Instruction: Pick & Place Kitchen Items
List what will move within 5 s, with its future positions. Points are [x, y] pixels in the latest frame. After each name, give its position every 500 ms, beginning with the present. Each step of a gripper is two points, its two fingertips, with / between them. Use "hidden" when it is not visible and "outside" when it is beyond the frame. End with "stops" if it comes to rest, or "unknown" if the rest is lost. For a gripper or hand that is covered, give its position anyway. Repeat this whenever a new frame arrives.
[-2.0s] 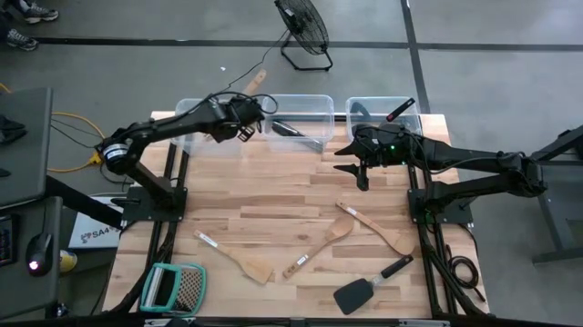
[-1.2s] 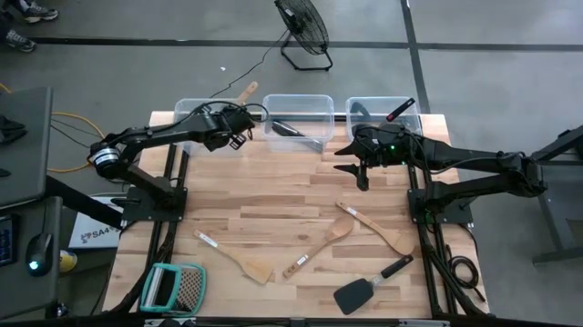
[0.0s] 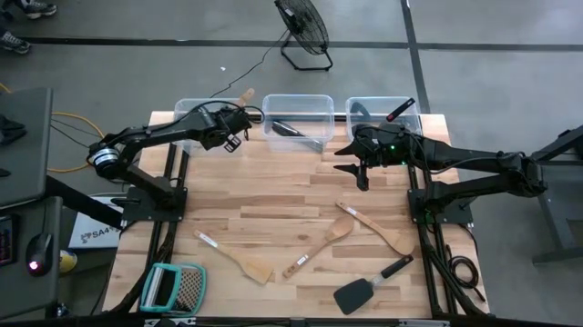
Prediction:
robot's left gripper: [213, 121]/[217, 125] [213, 127]/[217, 131] [212, 125]/[218, 131] [213, 120]/[221, 128] [216, 116]/[224, 123] [227, 121]/[234, 130] [233, 156]/[233, 168] [234, 188]/[231, 200] [233, 212]/[228, 230] [231, 234]/[223, 249] [223, 235]/[213, 249]

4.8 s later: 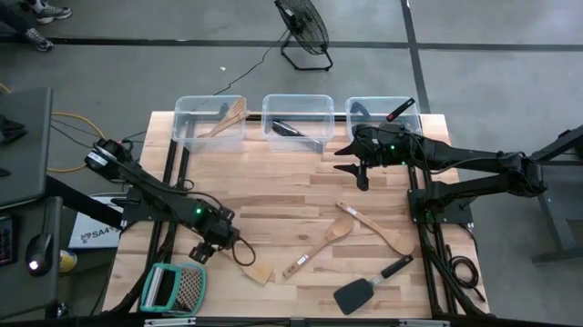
flat wooden spatula: [238, 258] [238, 258] [238, 258] [238, 258] [253, 245] [271, 228] [290, 211] [299, 190] [303, 180] [316, 172] [327, 164]
robot's left gripper: [224, 235]/[215, 249] [223, 234]/[212, 248] [223, 237]/[215, 248] [222, 241]/[219, 246] [231, 244]/[229, 248] [249, 235]/[248, 240] [268, 210]/[268, 215] [278, 184]/[279, 189] [279, 179]/[280, 184] [298, 170]/[299, 175] [312, 166]/[313, 172]
robot's right gripper: [334, 166]/[334, 155] [334, 166]/[334, 155] [334, 166]/[334, 155] [334, 166]/[334, 155] [334, 166]/[334, 155] [334, 166]/[334, 155] [334, 167]/[334, 155] [334, 167]/[334, 155] [349, 178]/[351, 169] [337, 191]/[337, 181] [326, 176]/[327, 165]

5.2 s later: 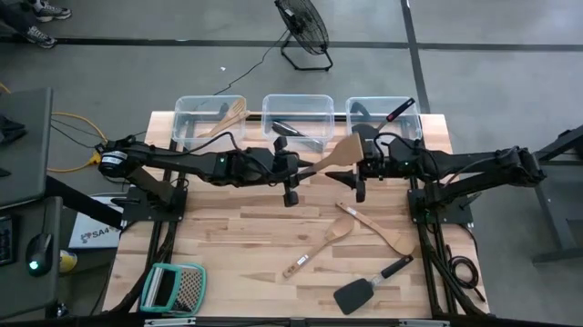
flat wooden spatula: [328, 162] [329, 162] [329, 162] [331, 162] [333, 160] [334, 159] [344, 144] [357, 125] [370, 106] [376, 107] [382, 107]
robot's left gripper: [314, 165]/[315, 171] [318, 169]/[319, 175] [319, 170]/[319, 176] [319, 171]/[319, 177] [318, 171]/[319, 177] [318, 169]/[319, 178] [310, 159]/[314, 177] [277, 134]/[285, 150] [245, 118]/[256, 133] [235, 108]/[245, 124] [238, 108]/[245, 122]
robot's right gripper: [326, 173]/[326, 162] [326, 173]/[326, 156] [330, 178]/[326, 154] [321, 175]/[318, 159] [321, 170]/[320, 163] [320, 169]/[319, 163] [322, 159]/[323, 153] [334, 137]/[337, 132] [358, 105]/[362, 104] [385, 93]/[390, 94] [384, 103]/[388, 105]

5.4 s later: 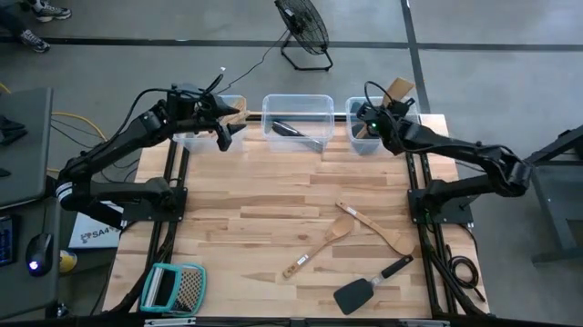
flat wooden spatula: [386, 107] [387, 112] [389, 116] stops
robot's left gripper: [239, 111]/[245, 124] [240, 109]/[246, 122] [239, 108]/[245, 121] [239, 106]/[246, 118] [237, 103]/[246, 112] [240, 113]/[249, 121] [242, 116]/[251, 125] [245, 121]/[252, 131] [246, 124]/[252, 135] [248, 132]/[252, 144] [247, 134]/[251, 145]
robot's right gripper: [376, 109]/[381, 111] [374, 115]/[379, 118] [375, 109]/[384, 115] [376, 106]/[386, 108] [373, 112]/[382, 109] [367, 128]/[374, 122] [363, 166]/[364, 159] [370, 207]/[369, 200] [370, 234]/[369, 225] [377, 255]/[374, 245] [393, 275]/[385, 259]

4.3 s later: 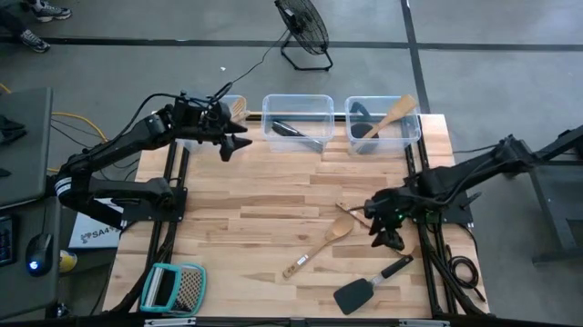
black spatula: [370, 286] [370, 286] [370, 286] [370, 286] [370, 286] [369, 286] [367, 284] [355, 275] [343, 265] [339, 242] [342, 209]
robot's right gripper: [372, 246]/[370, 236] [386, 267]/[381, 255] [391, 279]/[380, 264] [382, 286]/[371, 271] [375, 286]/[366, 271] [375, 286]/[371, 279] [373, 285]/[370, 282] [358, 281]/[357, 278] [342, 268]/[341, 264] [341, 255]/[340, 251] [342, 213]/[344, 209]

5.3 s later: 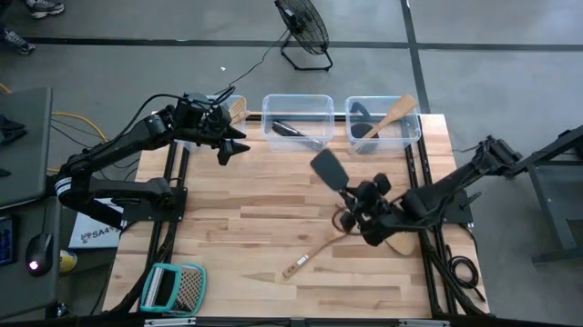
black spatula: [343, 189] [354, 153] [373, 119] [383, 111] [392, 104] [398, 101] [396, 105] [394, 112] [388, 119] [383, 124] [383, 124]
robot's right gripper: [341, 191]/[343, 188] [348, 157]/[352, 156] [368, 124]/[371, 124] [387, 104]/[391, 105] [393, 99]/[396, 101] [392, 100]/[395, 103] [391, 105]/[394, 108] [391, 114]/[394, 117] [387, 115]/[390, 118] [380, 118]/[388, 124] [374, 117]/[385, 124]

